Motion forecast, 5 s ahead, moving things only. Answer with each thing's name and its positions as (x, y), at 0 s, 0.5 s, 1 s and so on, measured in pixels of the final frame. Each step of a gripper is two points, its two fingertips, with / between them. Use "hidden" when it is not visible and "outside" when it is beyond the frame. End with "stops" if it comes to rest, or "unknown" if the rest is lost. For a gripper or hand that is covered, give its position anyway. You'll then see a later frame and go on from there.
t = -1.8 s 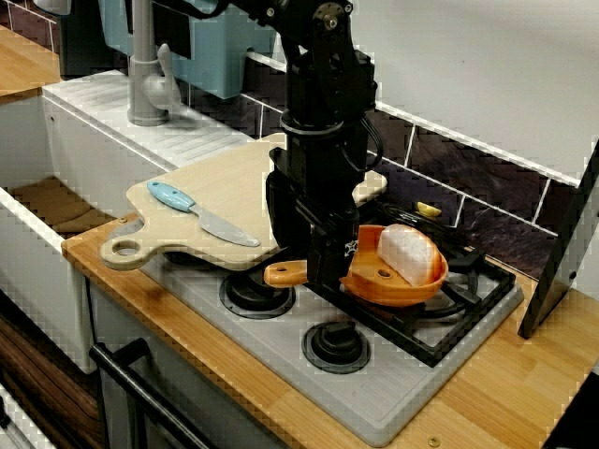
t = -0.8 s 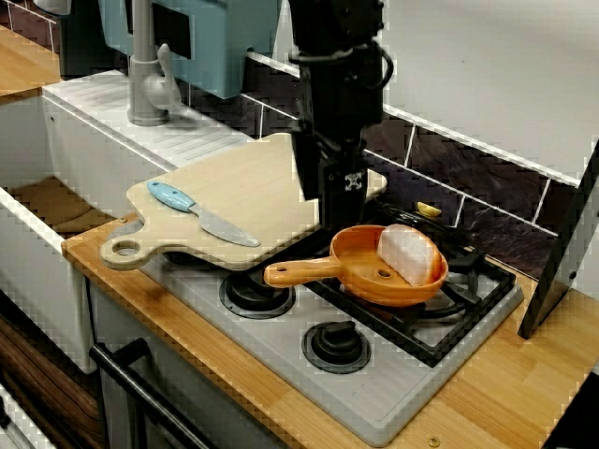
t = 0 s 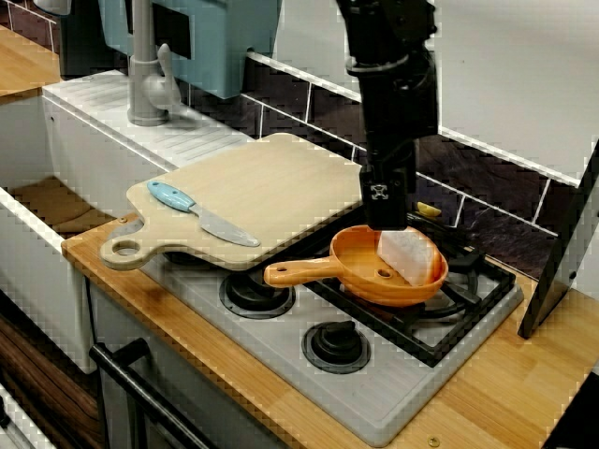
black robot gripper: (387, 227)/(397, 195) (395, 236)/(416, 204) (398, 251)/(425, 219) (398, 269)/(422, 237) (400, 270)/(422, 239) (393, 268)/(417, 236) (392, 252)/(418, 220) (394, 255)/(422, 223) (402, 253)/(431, 222) (408, 260)/(436, 228) (405, 275)/(432, 243)

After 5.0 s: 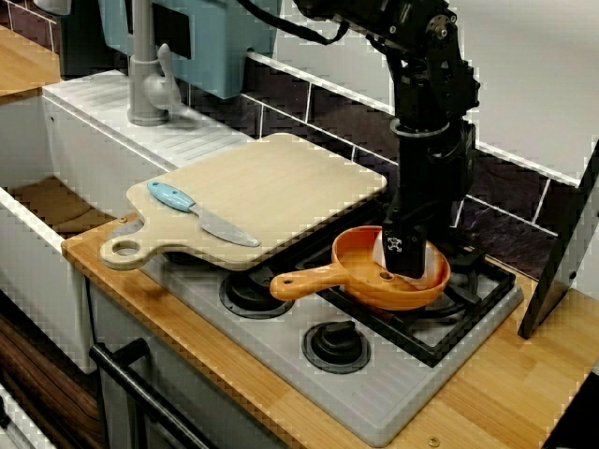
white and orange toy sushi: (408, 258) (411, 264) (401, 259) (391, 224) (365, 181) (310, 159) (269, 143) (258, 141) (264, 165) (264, 174) (263, 175)
black robot gripper: (405, 275)/(432, 243) (397, 291)/(421, 260) (388, 284)/(407, 258) (380, 250)/(396, 227) (357, 208)/(369, 186) (307, 184)/(311, 163) (270, 168)/(266, 148) (264, 166)/(251, 147) (277, 182)/(249, 160) (267, 189)/(234, 165) (240, 184)/(215, 161)

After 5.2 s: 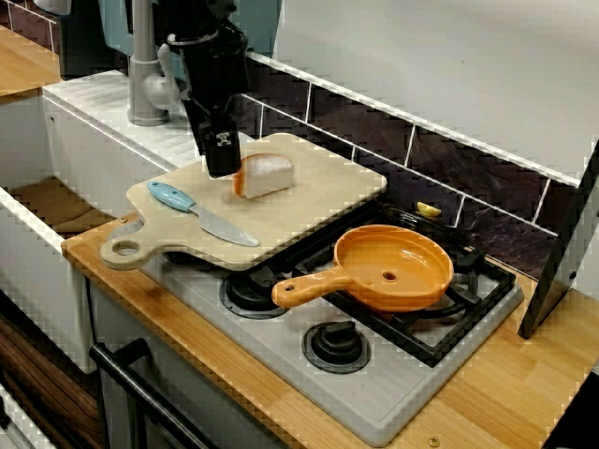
black robot gripper: (225, 174)/(208, 152) (215, 177)/(217, 153) (206, 179)/(227, 154) (194, 176)/(226, 150) (186, 179)/(223, 152) (176, 190)/(216, 164) (166, 201)/(206, 174) (163, 211)/(197, 180) (162, 209)/(196, 178) (163, 212)/(196, 181) (159, 221)/(191, 189)

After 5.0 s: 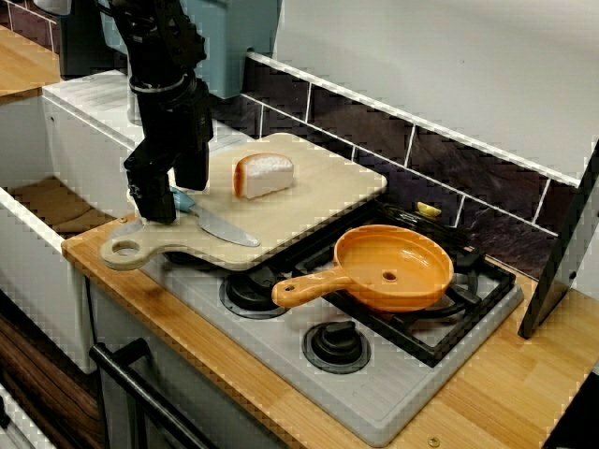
toy knife with blue handle: (203, 214) (204, 210) (204, 206) (205, 197) (205, 166) (212, 148) (210, 144) (207, 140) (205, 137) (208, 144) (211, 151)
black robot gripper: (159, 221)/(191, 189) (159, 215)/(187, 190) (160, 210)/(183, 190) (161, 200)/(180, 185) (164, 174)/(183, 158) (172, 157)/(188, 141) (173, 157)/(185, 141) (173, 157)/(182, 140) (173, 157)/(179, 139) (177, 168)/(182, 150) (181, 179)/(185, 161)

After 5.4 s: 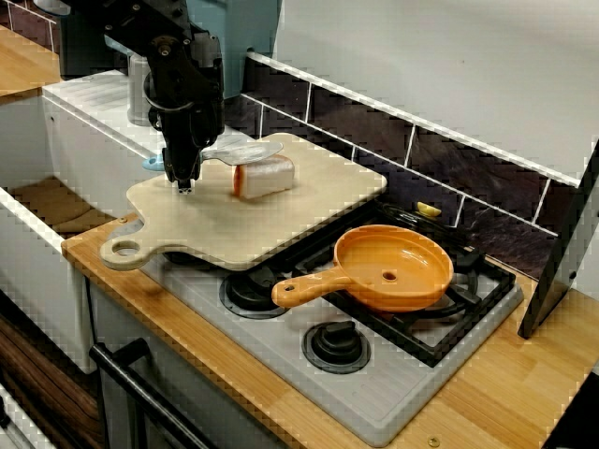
toy knife with blue handle: (213, 156) (213, 158) (216, 159) (220, 161) (225, 162) (227, 180) (223, 211) stops
black robot gripper: (183, 188)/(188, 169) (182, 188)/(187, 170) (183, 187)/(190, 169) (186, 185)/(192, 168) (188, 183)/(195, 166) (188, 199)/(195, 182) (182, 228)/(190, 211) (179, 227)/(191, 194) (178, 211)/(190, 178) (197, 197)/(194, 166) (216, 183)/(198, 153)

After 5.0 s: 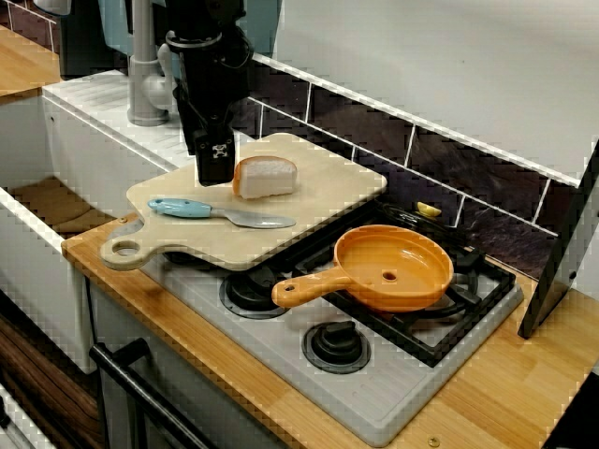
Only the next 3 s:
white and orange toy sushi: (265, 177) (265, 177) (265, 177) (265, 177) (265, 177) (267, 176) (277, 169)
black robot gripper: (216, 183)/(198, 153) (234, 172)/(208, 143) (247, 171)/(218, 143) (257, 179)/(227, 151) (267, 196)/(236, 167) (270, 195)/(245, 171) (279, 189)/(256, 167)

